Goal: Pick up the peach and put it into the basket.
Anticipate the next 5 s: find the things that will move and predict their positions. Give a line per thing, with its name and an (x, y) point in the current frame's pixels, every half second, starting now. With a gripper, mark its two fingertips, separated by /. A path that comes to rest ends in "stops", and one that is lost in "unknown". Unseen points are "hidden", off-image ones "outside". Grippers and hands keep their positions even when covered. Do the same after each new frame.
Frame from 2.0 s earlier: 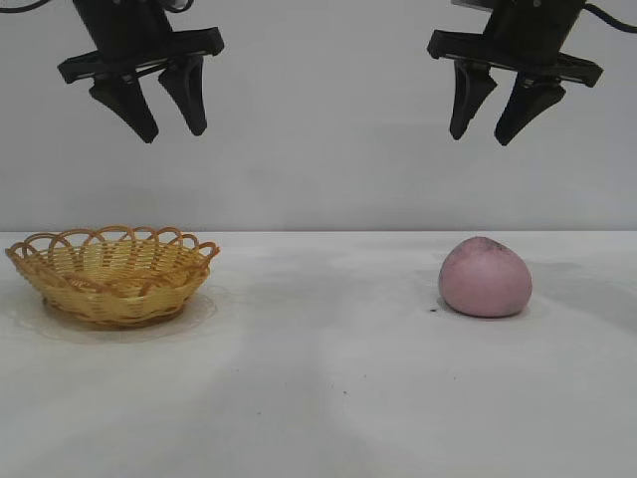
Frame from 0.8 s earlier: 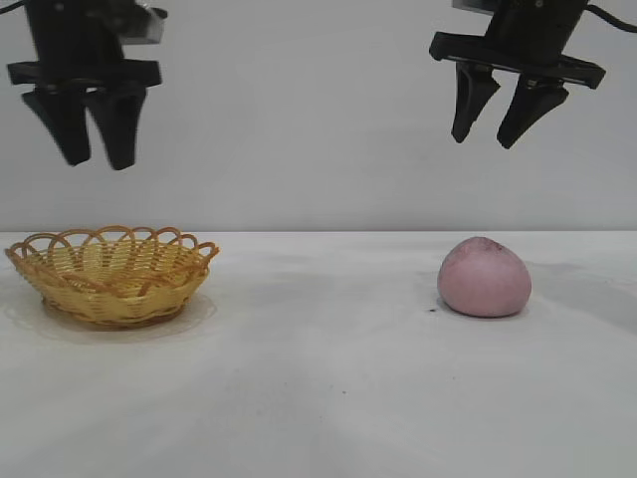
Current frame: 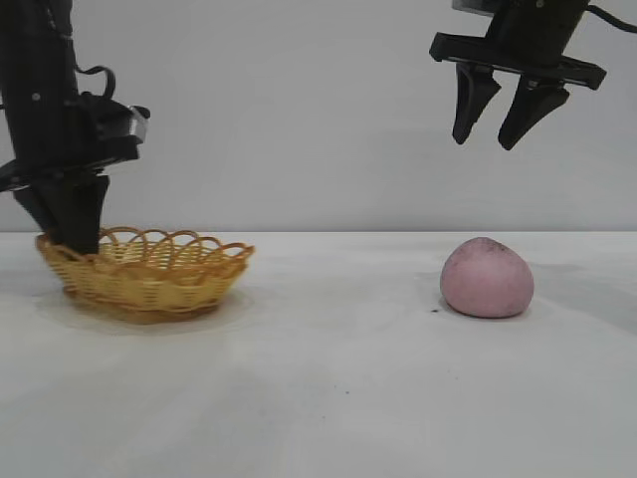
yellow wicker basket: (145, 274) (259, 273) (269, 281) (278, 289) stops
left gripper: (72, 255)/(88, 255) (156, 276)/(168, 260) (135, 270)/(177, 243) (114, 265)/(185, 226) outside outside outside outside outside outside outside
right gripper: (459, 142)/(507, 148) (460, 146)/(508, 151) (458, 148)/(506, 154) (456, 151)/(504, 157) (438, 161)/(487, 167) (452, 172)/(502, 178) (443, 178)/(493, 186) (439, 183)/(490, 191) (442, 201)/(491, 207) (444, 213)/(492, 219) (447, 219)/(494, 224)

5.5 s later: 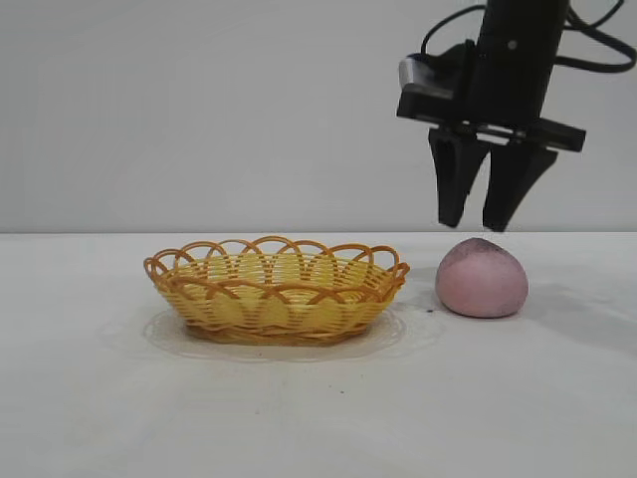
pink peach: (485, 278) (459, 246) (388, 258) (317, 271) (292, 275) stops
right gripper: (449, 225)/(495, 230) (444, 227)/(470, 210) (380, 201)/(420, 191) (315, 175)/(369, 172) (429, 168)/(466, 170) (635, 172)/(635, 177) outside outside outside outside outside

